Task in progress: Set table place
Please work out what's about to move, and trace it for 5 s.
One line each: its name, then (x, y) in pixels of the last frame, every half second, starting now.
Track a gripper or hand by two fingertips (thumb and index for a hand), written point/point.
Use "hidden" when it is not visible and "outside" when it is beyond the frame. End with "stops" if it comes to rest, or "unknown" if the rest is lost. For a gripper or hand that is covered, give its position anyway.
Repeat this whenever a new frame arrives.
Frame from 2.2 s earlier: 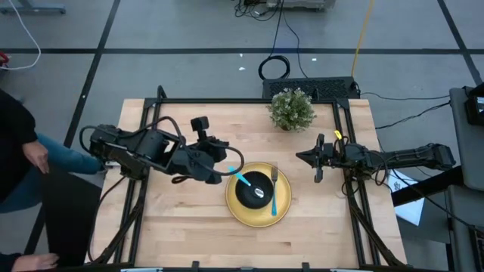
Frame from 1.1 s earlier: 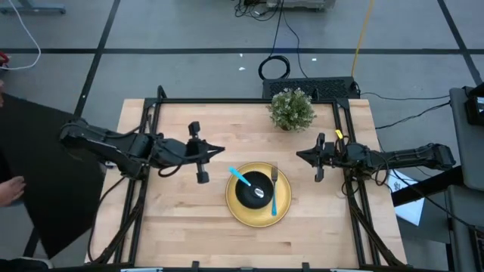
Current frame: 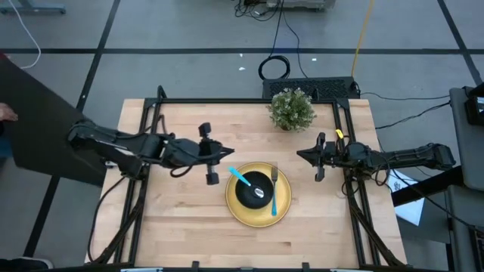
large black board: (47, 127) (59, 112) (75, 89) (88, 65) (97, 57) (107, 43) (112, 23) (115, 14) (125, 3) hidden hidden
hand on the left: outside (32, 57)/(40, 73) (46, 42)/(53, 57) (56, 19)/(62, 33) (48, 11)/(53, 19) outside outside outside outside outside outside
hand on the right: (12, 110)/(17, 116) (30, 90)/(36, 98) (58, 71)/(64, 79) (83, 61)/(88, 69) (89, 46)/(93, 53) outside outside outside outside outside outside
robot's left gripper: (233, 150)/(233, 150) (241, 149)/(241, 149) (236, 155)/(236, 155) (218, 153)/(218, 153) (208, 164)/(208, 164) (207, 145)/(207, 145) (199, 153)/(199, 153) (194, 162)/(194, 162) (193, 171)/(193, 171) (193, 167)/(193, 167) (194, 165)/(194, 166)
robot's right gripper: (297, 153)/(297, 153) (297, 154)/(297, 154) (296, 155)/(296, 155) (296, 155)/(296, 155) (295, 156)/(295, 156) (294, 157)/(294, 157) (294, 156)/(294, 156) (295, 160)/(295, 160) (295, 165)/(295, 165) (297, 169)/(297, 169) (295, 160)/(295, 160)

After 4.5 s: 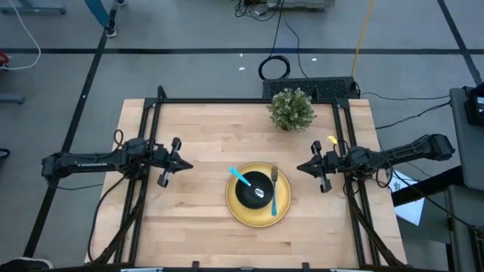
robot's left gripper: (193, 167)/(193, 167) (194, 165)/(194, 166) (195, 160)/(195, 161) (192, 153)/(192, 154) (193, 152)/(193, 152) (194, 155)/(194, 155) (195, 156)/(195, 156) (194, 157)/(194, 158) stops
robot's right gripper: (297, 169)/(297, 169) (295, 160)/(295, 160) (292, 167)/(292, 167) (299, 173)/(299, 173) (297, 167)/(297, 167) (296, 155)/(296, 155) (300, 154)/(300, 154) (309, 152)/(309, 152) stops

